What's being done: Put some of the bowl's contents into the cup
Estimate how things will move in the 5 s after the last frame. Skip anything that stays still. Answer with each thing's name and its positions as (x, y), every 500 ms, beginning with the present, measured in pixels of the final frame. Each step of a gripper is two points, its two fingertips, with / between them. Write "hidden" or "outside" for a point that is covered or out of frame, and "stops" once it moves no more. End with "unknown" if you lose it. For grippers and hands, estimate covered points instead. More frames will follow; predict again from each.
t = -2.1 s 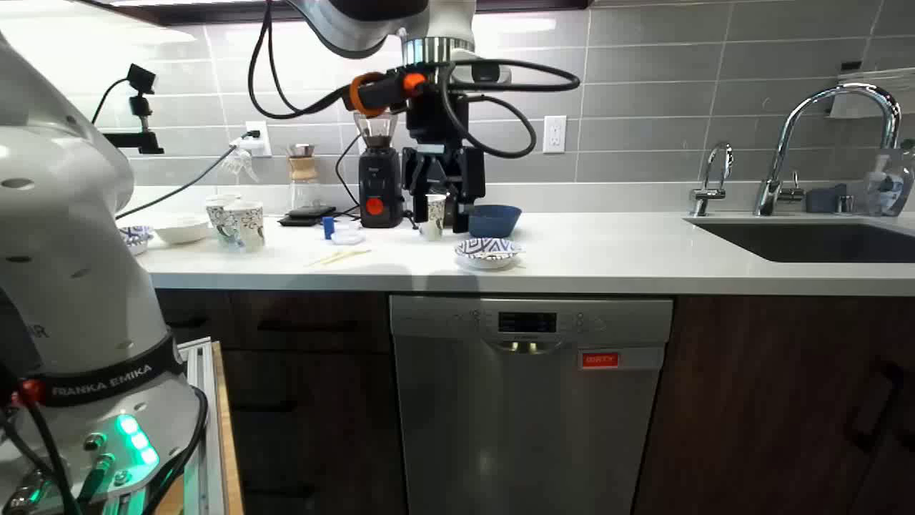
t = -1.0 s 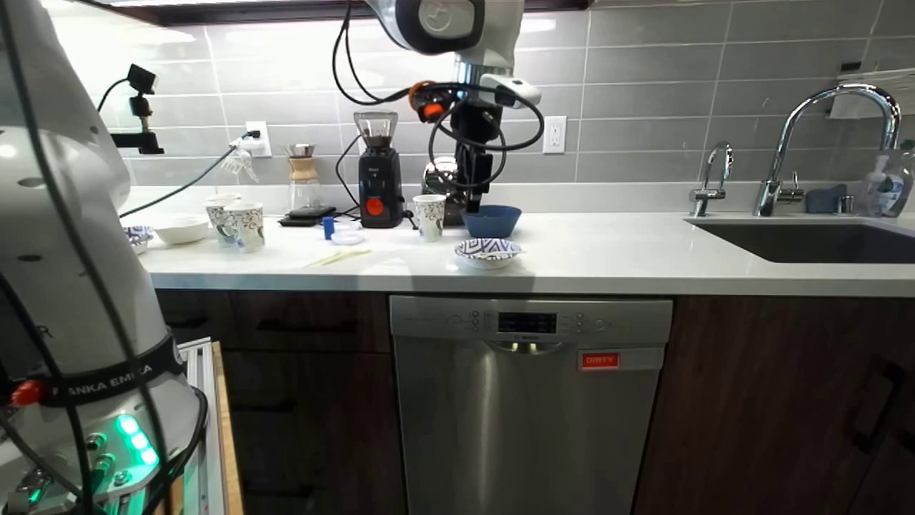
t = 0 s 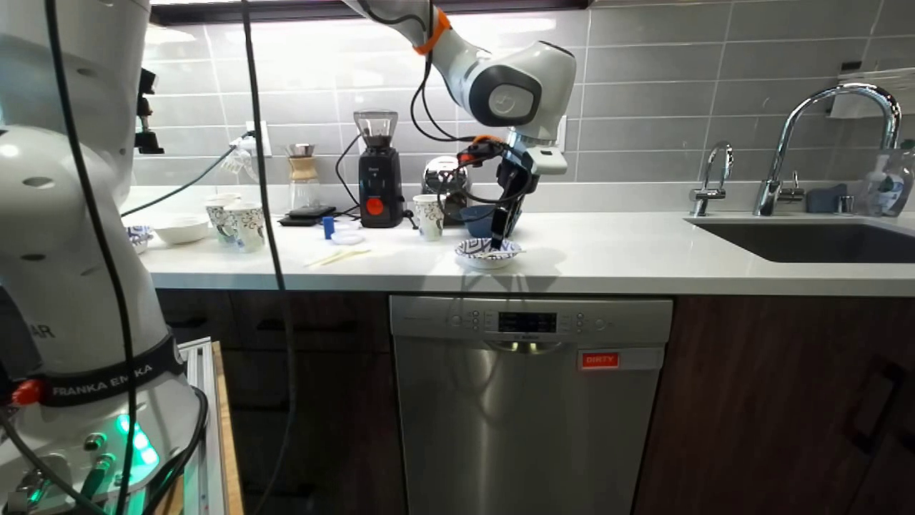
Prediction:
white plastic spoon: (499, 255) (499, 255) (499, 255) (502, 253) (510, 246) (511, 237) (510, 233) (519, 233) (525, 237) (522, 240) (518, 239)
gripper: (496, 248)/(504, 237) (498, 250)/(504, 242) (501, 255)/(506, 248) (503, 258)/(506, 255) (512, 254)/(514, 252) (526, 230)/(527, 228) (520, 229)/(521, 227) (531, 227)/(533, 225) (535, 236)/(538, 234) (533, 239)/(536, 237) (527, 239)/(530, 238)

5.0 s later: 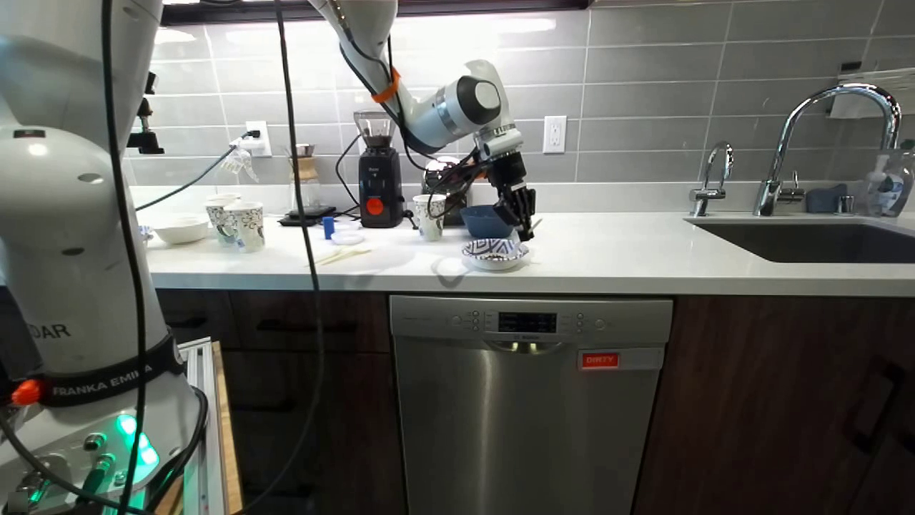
blue and white patterned bowl: (495, 255) (489, 253) (481, 251) (472, 248) (466, 247) (459, 245) (451, 245) (442, 245) (433, 246) stops
white plastic spoon: (518, 239) (512, 239) (504, 239) (496, 239) (488, 240) (480, 240) (472, 240) (464, 240) (456, 239) (452, 239) (446, 236)
gripper: (527, 239)/(530, 238) (523, 239)/(526, 237) (515, 240)/(518, 238) (506, 241)/(509, 240) (499, 242)/(502, 240) (489, 241)/(492, 240) (483, 240)/(486, 238) (472, 239)/(474, 237) (463, 240)/(464, 238) (460, 239)/(461, 238) (453, 237)/(453, 236)

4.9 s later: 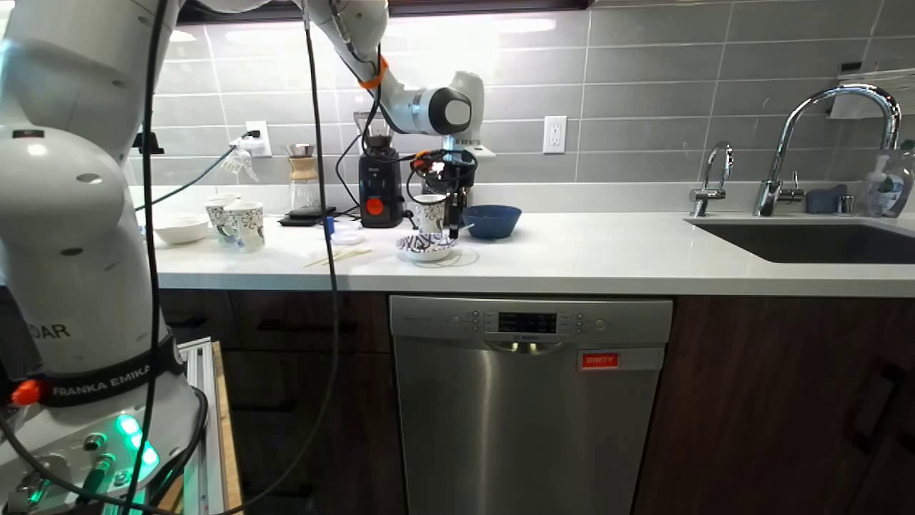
white plastic spoon: (448, 236) (439, 233) (439, 236) (439, 230) (433, 209) (444, 198) (448, 193) (447, 193) (439, 190) (438, 184) (437, 178)
gripper: (455, 237)/(455, 236) (446, 234)/(446, 233) (446, 236)/(445, 235) (444, 231)/(444, 230) (438, 208)/(439, 207) (450, 185)/(452, 184) (456, 191)/(458, 189) (457, 192)/(457, 190) (447, 190)/(446, 188) (443, 172)/(441, 171) (444, 162)/(442, 161)

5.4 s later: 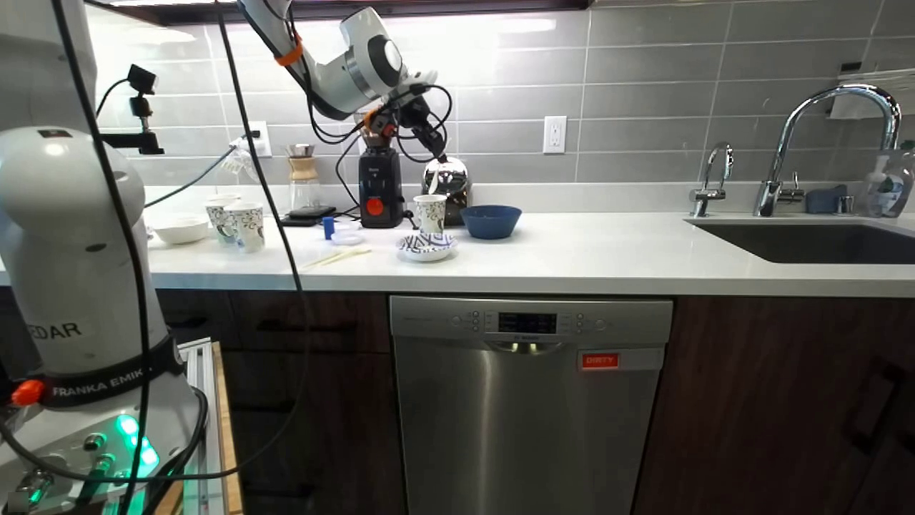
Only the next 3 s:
white plastic spoon: (436, 173) (440, 175) (450, 202) (448, 218) (446, 235) (445, 242) (445, 245)
gripper: (445, 161)/(443, 160) (450, 164)/(449, 162) (463, 198)/(463, 196) (456, 225)/(457, 223) (452, 235)/(453, 234) (448, 226)/(451, 220) (464, 190)/(458, 186)

